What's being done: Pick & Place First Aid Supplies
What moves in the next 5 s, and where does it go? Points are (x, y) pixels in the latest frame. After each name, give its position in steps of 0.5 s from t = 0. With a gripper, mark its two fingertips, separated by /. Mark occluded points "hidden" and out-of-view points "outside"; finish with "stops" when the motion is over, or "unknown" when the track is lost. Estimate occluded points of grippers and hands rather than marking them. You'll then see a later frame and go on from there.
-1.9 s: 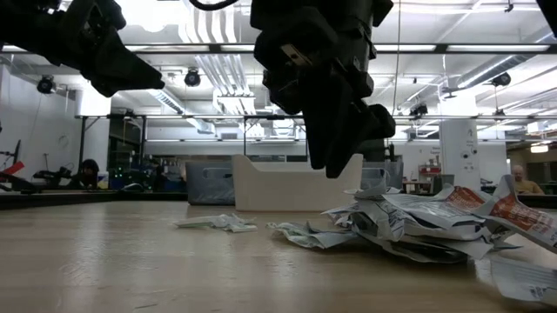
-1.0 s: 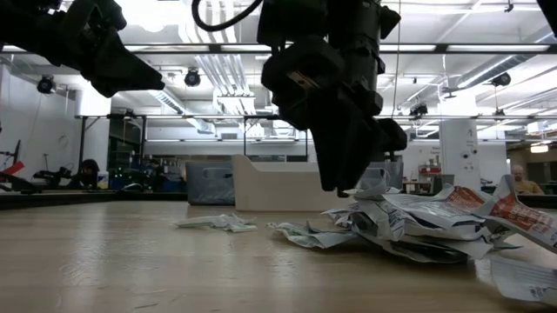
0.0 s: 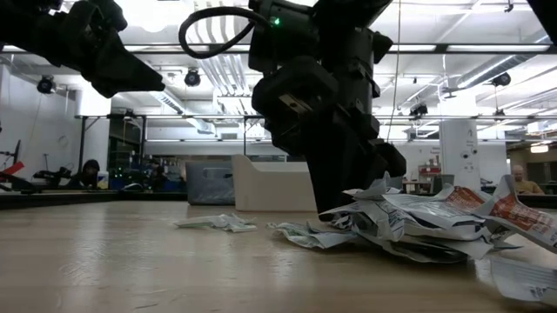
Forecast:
small white sachet: (332, 224) (330, 206) (322, 112) (308, 34) (320, 76) (342, 118) (346, 147) hidden hidden hidden hidden
robot's right gripper: (335, 237)/(347, 241) (340, 242)/(342, 243) (318, 124)/(318, 124) (306, 27)/(306, 27) (316, 70)/(316, 70) (337, 113)/(337, 113) (345, 143)/(345, 143) (347, 158)/(347, 158) (349, 172)/(349, 172) (352, 173)/(354, 175) (359, 137)/(363, 143)

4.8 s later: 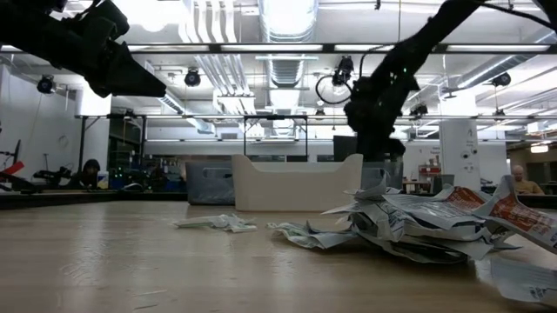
robot's left gripper: (163, 90)/(164, 85) (163, 90)/(164, 85) (163, 90)/(164, 85) (163, 90)/(164, 85) (163, 90)/(164, 85) (164, 95)/(165, 90) (164, 99)/(166, 94) (166, 77)/(165, 70) (162, 68)/(160, 59) stops
robot's right gripper: (355, 160)/(360, 164) (359, 93)/(361, 102) (398, 45)/(393, 58) (459, 89)/(446, 104) (486, 168)/(463, 178) (420, 185)/(407, 191) (417, 206)/(405, 212) (417, 221)/(408, 226) (432, 238)/(428, 238) (428, 212)/(428, 210) (423, 175)/(430, 179)

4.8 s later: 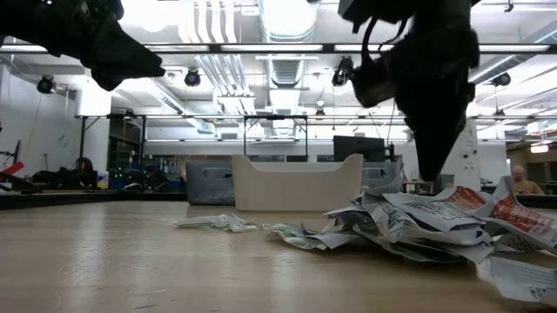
white printed packet: hidden hidden hidden hidden hidden (326, 89) (308, 111) (297, 144) (298, 165) (301, 170) hidden
robot's right gripper: (426, 180)/(428, 182) (425, 190)/(438, 195) (440, 235)/(453, 236) (452, 231)/(453, 231) (437, 182)/(437, 182) (324, 94)/(324, 94) (324, 119)/(324, 119) (309, 152)/(309, 152) (310, 169)/(310, 169) (314, 174)/(314, 174) (316, 177)/(316, 177)

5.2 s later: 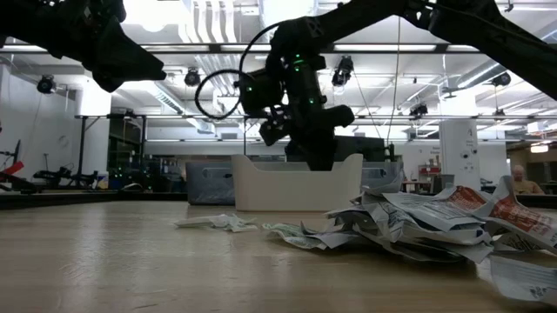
robot's left gripper: (163, 72)/(162, 63) (163, 72)/(162, 63) (163, 72)/(162, 63) (163, 73)/(161, 64) (164, 73)/(162, 64) (181, 44)/(178, 31) (235, 62)/(238, 53) (270, 80)/(277, 75) (258, 113)/(266, 108) (230, 136)/(243, 132) (222, 193)/(237, 193)
robot's right gripper: (325, 186)/(325, 186) (324, 187)/(323, 188) (313, 157)/(313, 159) (302, 82)/(301, 88) (325, 46)/(323, 51) (363, 59)/(362, 64) (431, 53)/(428, 58) (467, 32)/(462, 38) (482, 24)/(476, 30) stops

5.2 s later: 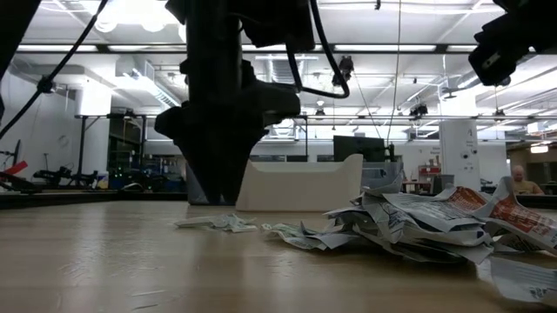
small wrapped bandage: (225, 218) (225, 218) (225, 218) (222, 218) (227, 150) (271, 82) (285, 97) (288, 132) hidden hidden hidden
robot's left gripper: (218, 201)/(233, 201) (226, 205)/(240, 206) (216, 219)/(229, 221) (218, 229)/(219, 230) (213, 163)/(213, 163) (281, 59)/(281, 59) (267, 94)/(267, 94) (282, 133)/(282, 133) (287, 161)/(287, 161) (289, 178)/(289, 178) (286, 178)/(292, 178)

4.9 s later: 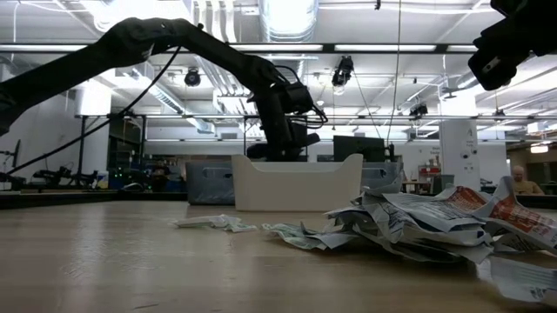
long wrapped bandage: (197, 223) (197, 223) (197, 223) (197, 223) (197, 223) (197, 223) (197, 223) (197, 223) (197, 223) (218, 178) (254, 104)
robot's left gripper: (288, 178)/(291, 178) (286, 164)/(298, 161) (292, 111)/(305, 101) (297, 59)/(313, 38) (181, 153)/(189, 148) (161, 204)/(162, 207) (176, 203)/(174, 206) (185, 204)/(180, 209) (184, 225)/(177, 232) (171, 233)/(170, 235) (162, 183)/(162, 183)

